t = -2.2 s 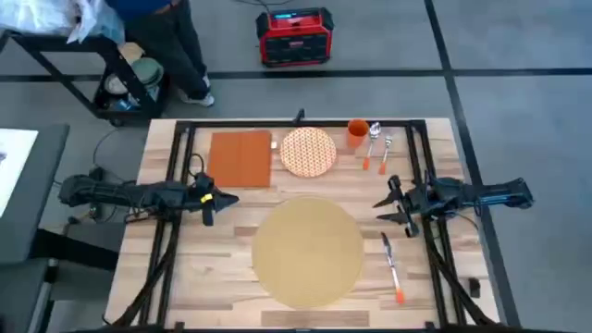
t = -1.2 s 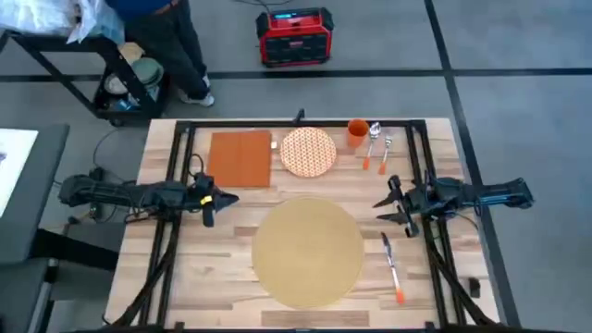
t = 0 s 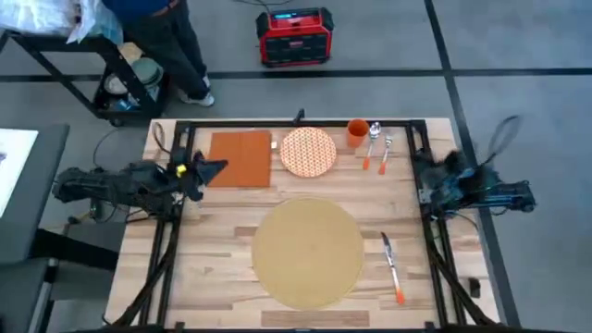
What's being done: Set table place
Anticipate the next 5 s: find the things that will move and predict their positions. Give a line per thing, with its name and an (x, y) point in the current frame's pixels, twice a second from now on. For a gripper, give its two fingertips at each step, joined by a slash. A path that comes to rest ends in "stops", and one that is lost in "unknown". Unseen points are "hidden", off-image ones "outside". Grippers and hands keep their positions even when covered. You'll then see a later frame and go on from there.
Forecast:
left gripper: (228, 164)/(227, 161) (200, 133)/(198, 130) (198, 127)/(197, 123) (208, 134)/(207, 130) (214, 139)/(213, 136) (220, 145)/(219, 142) (226, 149)/(225, 146) (232, 152)/(231, 149) (240, 145)/(240, 142) (254, 150)/(253, 147) (238, 139)/(238, 136)
right gripper: (419, 151)/(413, 161) (445, 93)/(436, 103) (439, 96)/(433, 103) (411, 114)/(409, 120) (383, 115)/(383, 121) (355, 117)/(356, 123) (339, 119)/(341, 125) (331, 120)/(333, 127) (330, 114)/(333, 120) (352, 123)/(357, 130) (312, 119)/(319, 125)

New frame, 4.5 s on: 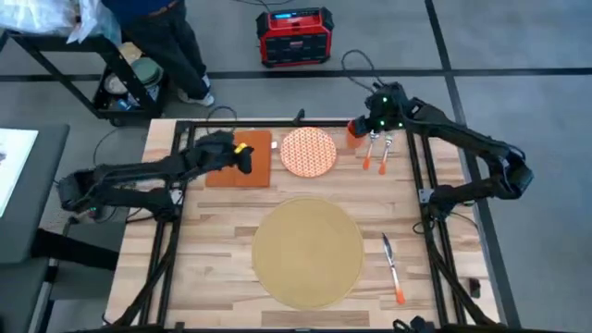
left gripper: (254, 150)/(253, 147) (238, 139)/(238, 136) (233, 150)/(233, 147) (231, 157)/(232, 154) (237, 154)/(238, 152) (255, 182)/(256, 179) (279, 225)/(280, 223) (281, 227)/(282, 224) (282, 227)/(283, 225) (282, 240)/(284, 237) (282, 247)/(284, 245)
right gripper: (352, 123)/(357, 130) (312, 119)/(319, 125) (308, 113)/(316, 119) (326, 120)/(336, 125) (371, 154)/(380, 160) (385, 203)/(391, 212) (384, 237)/(390, 247) (379, 273)/(394, 274) stops

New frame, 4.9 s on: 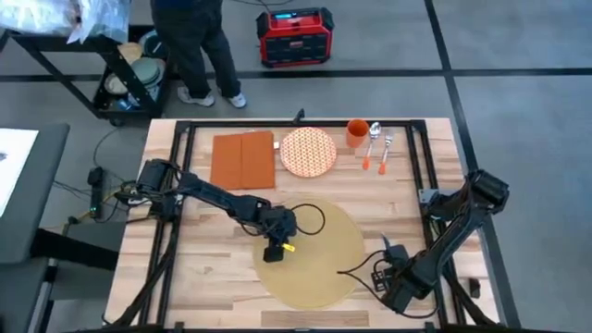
knife with orange handle: (392, 267) (392, 267) hidden (374, 269) (373, 268) (371, 268) (371, 267) (375, 270) (378, 271) (347, 242) (296, 195)
right gripper: (380, 276)/(397, 274) (379, 274)/(394, 271) (374, 272)/(387, 270) (367, 267)/(376, 267) (368, 280)/(374, 280) (367, 280)/(373, 280) (367, 277)/(373, 277) (369, 276)/(374, 277) (369, 278)/(374, 280) (362, 275)/(368, 277) (353, 269)/(360, 270)

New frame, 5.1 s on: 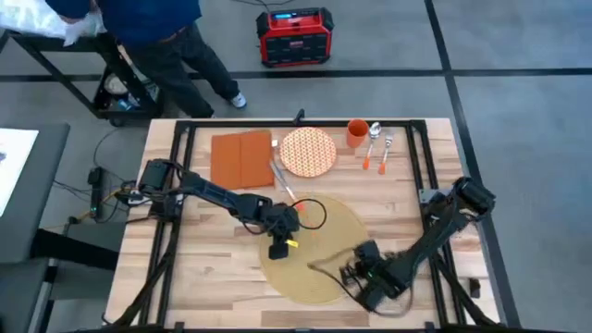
round tan placemat: (313, 248) (302, 232) (297, 229) stops
left gripper: (287, 243)/(289, 241) (280, 229)/(282, 228) (278, 227)/(279, 225) stops
right gripper: (351, 267)/(358, 269) (320, 216)/(326, 220) (331, 173)/(338, 176) (309, 176)/(317, 180) (291, 178)/(301, 182) (283, 175)/(293, 181) (280, 181)/(291, 186) (282, 189)/(294, 191) (292, 195)/(302, 194) (293, 192)/(302, 191) (291, 191)/(299, 190)

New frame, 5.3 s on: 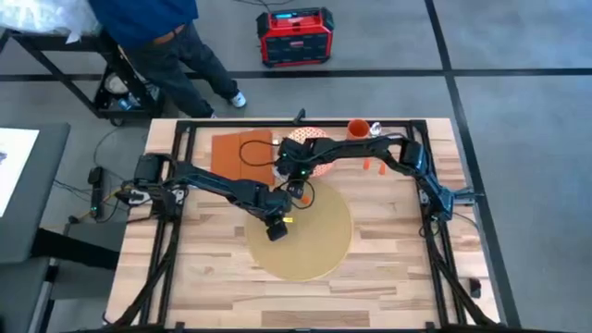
knife with orange handle: (290, 186) (298, 196) (305, 206) (310, 212) (308, 214) (306, 214) (308, 220) (309, 223) (310, 223) (309, 225) (307, 230)
round tan placemat: (299, 227) (299, 227) (299, 227) (299, 227) (293, 226) (290, 225) (291, 230) (292, 233) (292, 234) (292, 236) (290, 240)
left gripper: (278, 223)/(280, 221) (278, 223)/(280, 221) (278, 223)/(280, 221) (278, 223)/(280, 221) (271, 221)/(273, 219) (266, 217)/(267, 214) (264, 217)/(265, 214) (258, 221)/(260, 218) stops
right gripper: (290, 191)/(297, 190) (297, 199)/(303, 198) (303, 208)/(308, 207) (305, 212)/(311, 211) (303, 205)/(312, 207) (308, 206)/(319, 209) (314, 217)/(325, 221) (312, 209)/(323, 213) (316, 202)/(328, 206) (327, 207)/(338, 210) (329, 213)/(339, 215)

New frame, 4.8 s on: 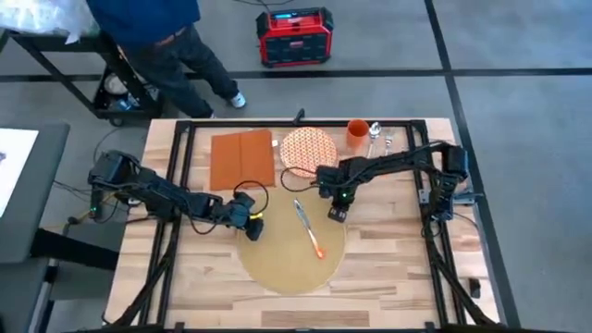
knife with orange handle: (308, 228) (306, 232) (305, 236) (303, 240) (304, 240) (304, 240) (305, 240) stops
right gripper: (330, 212)/(339, 215) (328, 214)/(338, 216) (326, 216)/(336, 218) (324, 217)/(334, 219) (311, 217)/(322, 219) (298, 217)/(310, 218) (299, 221)/(310, 221) (302, 223)/(312, 223) (307, 222)/(312, 222) (309, 221)/(314, 221) (311, 219)/(317, 220)

